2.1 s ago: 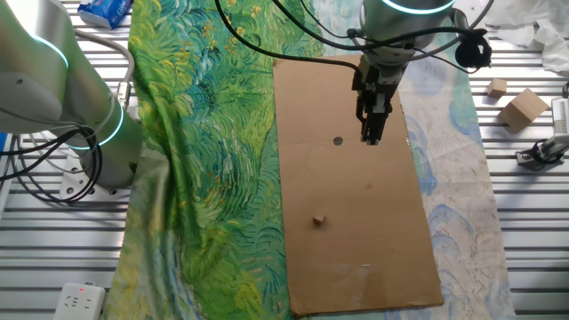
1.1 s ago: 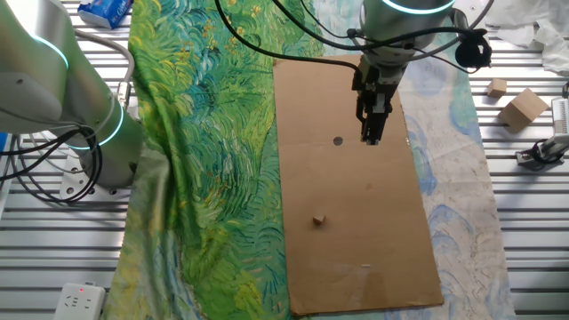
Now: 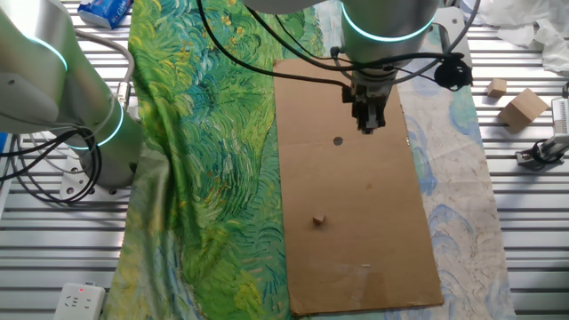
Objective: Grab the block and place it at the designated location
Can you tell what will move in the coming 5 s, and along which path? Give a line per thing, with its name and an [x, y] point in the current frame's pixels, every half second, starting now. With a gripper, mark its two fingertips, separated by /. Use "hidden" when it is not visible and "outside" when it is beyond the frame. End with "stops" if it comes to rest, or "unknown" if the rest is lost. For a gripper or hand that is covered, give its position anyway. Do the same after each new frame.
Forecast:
gripper: [361, 106]/[363, 128] [362, 117]/[362, 117] [362, 117]/[362, 117] [362, 117]/[362, 117] [362, 117]/[362, 117] [362, 117]/[362, 117] [362, 117]/[362, 117] [359, 120]/[359, 120] [334, 155]/[334, 155] [320, 169]/[320, 169] [319, 171]/[319, 171]

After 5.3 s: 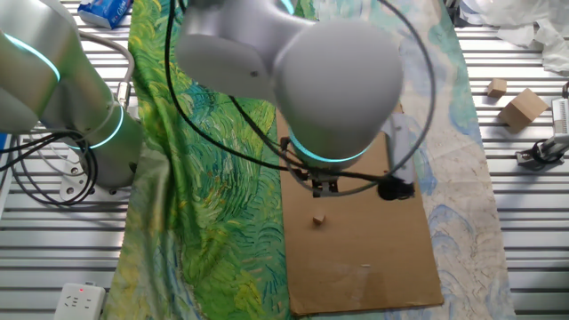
gripper: [319, 171]/[319, 171] [319, 170]/[319, 170] [319, 171]/[319, 171] [320, 171]/[320, 171] [318, 171]/[318, 171] [315, 175]/[315, 175] [299, 196]/[299, 196] [302, 211]/[302, 211] [331, 210]/[331, 210] [326, 207]/[326, 207] [324, 209]/[324, 209]

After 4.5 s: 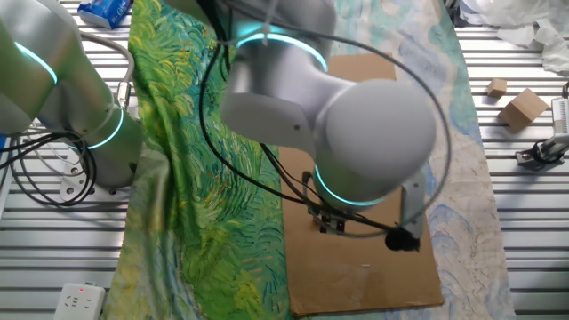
gripper: [330, 209]/[330, 209] [324, 208]/[324, 208] [322, 209]/[322, 209] [322, 211]/[322, 211] [323, 209]/[322, 218] [322, 205]/[321, 224] [321, 204]/[320, 223] [320, 209]/[319, 220] [324, 213]/[324, 221] [320, 206]/[320, 214] [325, 190]/[324, 199]

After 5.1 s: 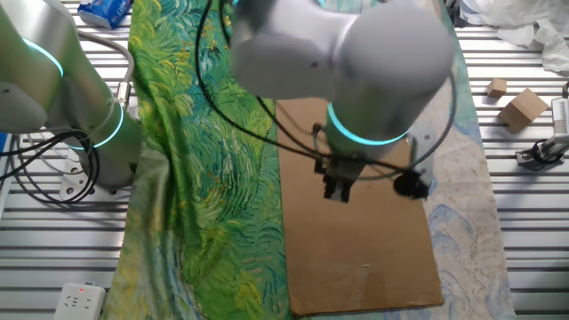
small wooden block: hidden [339, 170] hidden hidden hidden [333, 164] [333, 162] [336, 158] [338, 153] [340, 147] [341, 142]
gripper: [334, 179]/[332, 187] [344, 161]/[342, 169] [338, 155]/[336, 162] [338, 156]/[337, 163] [338, 156]/[336, 163] [337, 155]/[336, 163] [337, 155]/[337, 163] [336, 155]/[337, 163] [342, 143]/[342, 151] [347, 129]/[347, 136] [345, 133]/[344, 141]

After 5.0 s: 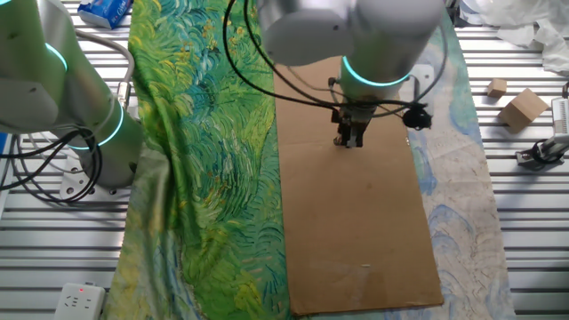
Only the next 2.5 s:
gripper: [345, 133]/[344, 141] [344, 134]/[344, 141] [344, 135]/[344, 143] [346, 127]/[346, 144] [348, 117]/[348, 128] [350, 115]/[350, 115]

